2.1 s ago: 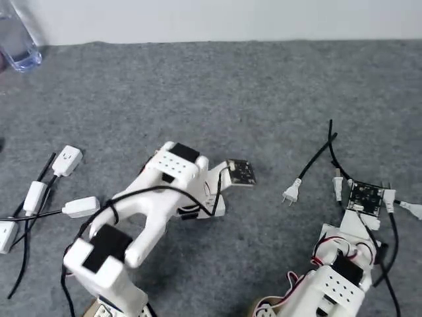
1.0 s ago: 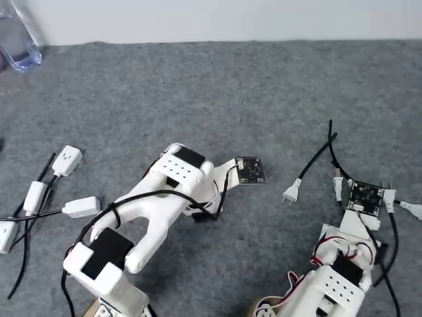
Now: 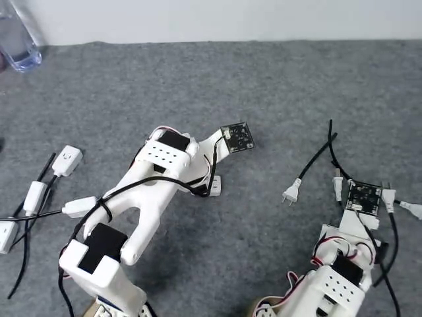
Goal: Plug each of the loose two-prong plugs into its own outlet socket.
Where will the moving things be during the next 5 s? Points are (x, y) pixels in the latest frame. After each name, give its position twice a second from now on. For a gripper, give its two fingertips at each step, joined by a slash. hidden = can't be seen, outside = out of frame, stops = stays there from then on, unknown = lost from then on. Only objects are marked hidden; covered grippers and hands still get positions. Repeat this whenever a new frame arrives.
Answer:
white outlet socket with black cord: (203, 186) (203, 186) (203, 186) (203, 186) (204, 189) (204, 192) (205, 199) (203, 209) (199, 217) (196, 222) (197, 217)
left gripper: (195, 174)/(201, 195) (196, 175)/(201, 198) (198, 175)/(202, 202) (199, 175)/(202, 205) (202, 177)/(203, 205) (204, 180)/(205, 204) (205, 187)/(206, 212) (204, 197)/(203, 222) (200, 204)/(197, 229) (196, 209)/(192, 235) (195, 205)/(192, 230)

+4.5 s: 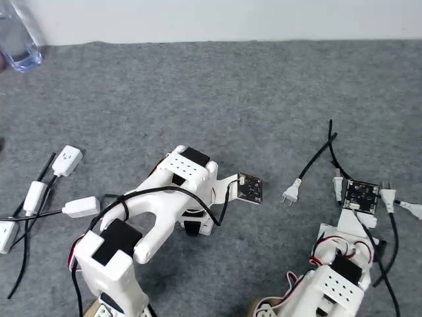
white outlet socket with black cord: (196, 222) (197, 217) (198, 213) (201, 210) stops
left gripper: (196, 209)/(192, 235) (195, 205)/(192, 230) (195, 201)/(193, 225) (201, 197)/(201, 221) (231, 157)/(239, 184) (112, 86)/(159, 102) (26, 124)/(92, 125) (38, 180)/(97, 179) (70, 185)/(118, 186) (78, 183)/(121, 180) (80, 184)/(122, 181)
right gripper: (348, 229)/(385, 242) (348, 229)/(385, 242) (348, 229)/(385, 242) (348, 229)/(385, 242) (348, 229)/(385, 242) (348, 229)/(385, 242) (348, 229)/(385, 242) (350, 233)/(386, 248) (362, 227)/(401, 243) (350, 215)/(391, 211) (310, 204)/(341, 162)

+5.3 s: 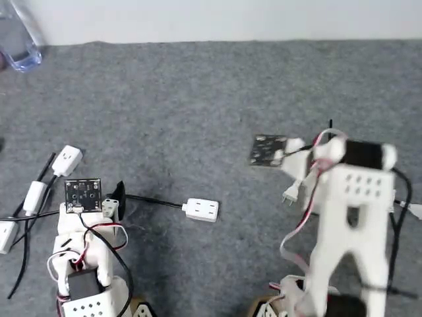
white two-prong plug with black cord: (292, 192) (292, 192) (292, 192) (294, 193) hidden hidden (308, 213) stops
left gripper: (80, 184)/(122, 181) (93, 183)/(133, 185) (93, 183)/(133, 185) (94, 184)/(134, 187) (95, 184)/(135, 187) (95, 184)/(135, 187) (95, 184)/(135, 187) (102, 185)/(140, 191) stops
right gripper: (323, 193)/(331, 152) (318, 195)/(315, 160) (313, 190)/(301, 157) (301, 185)/(305, 162) (301, 207)/(301, 176) (278, 201)/(272, 173) (314, 209)/(304, 185) (321, 209)/(310, 189) (319, 209)/(308, 190) (317, 212)/(306, 196) (320, 216)/(309, 199)

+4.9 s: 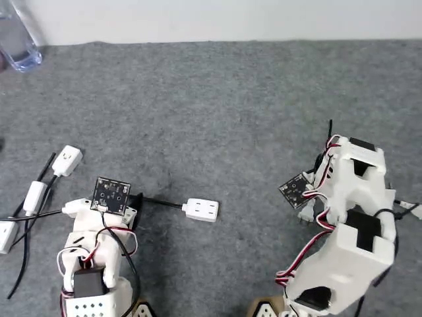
white two-prong plug with black cord: (308, 213) (308, 213) (308, 213) (311, 220) (313, 229) (311, 239) (303, 243) (289, 225) (272, 193) (264, 175) (267, 178)
right gripper: (320, 216)/(309, 199) (320, 216)/(309, 199) (322, 217)/(309, 200) (323, 226)/(310, 206) (324, 234)/(311, 215) (324, 240)/(315, 228) (319, 244)/(312, 231) (305, 229)/(301, 216) (286, 201)/(286, 189) (276, 185)/(278, 173) (277, 187)/(279, 175)

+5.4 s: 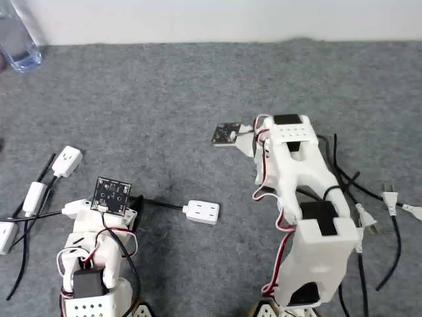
white two-prong plug with black cord: hidden hidden hidden hidden hidden hidden (248, 191) (231, 188) (225, 190) hidden hidden
left gripper: (105, 186)/(142, 195) (105, 186)/(142, 195) (105, 186)/(142, 195) (105, 186)/(142, 195) (105, 186)/(142, 195) (113, 180)/(150, 188) (133, 169)/(169, 178) (147, 157)/(179, 166) (168, 162)/(181, 161) (175, 164)/(188, 165) (175, 166)/(187, 168)
right gripper: (272, 188)/(274, 177) (271, 188)/(273, 178) (272, 188)/(274, 178) (272, 188)/(274, 178) (272, 188)/(274, 178) (266, 192)/(269, 182) (252, 198)/(256, 188) (234, 196)/(239, 187) (226, 199)/(232, 189) (217, 205)/(222, 195) (207, 199)/(212, 189)

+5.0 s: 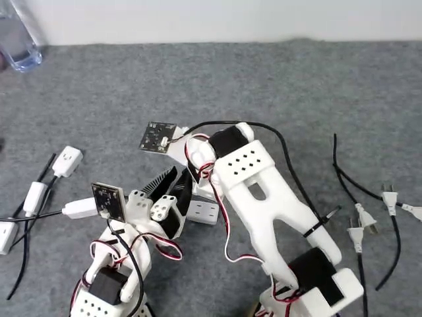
left gripper: (175, 166)/(187, 168) (115, 165)/(128, 160) (81, 189)/(93, 184) (61, 204)/(72, 198) (61, 204)/(72, 198) (61, 204)/(72, 198) (61, 204)/(72, 198) (61, 204)/(72, 198) (70, 196)/(80, 190) (113, 161)/(119, 159) (139, 157)/(145, 156)
right gripper: (207, 199)/(212, 189) (217, 188)/(220, 172) (204, 192)/(204, 177) (197, 195)/(195, 180) (198, 197)/(196, 182) (199, 198)/(197, 184) (196, 197)/(194, 184) (195, 197)/(193, 184) (193, 194)/(192, 183) (183, 186)/(187, 177) (188, 181)/(191, 171)

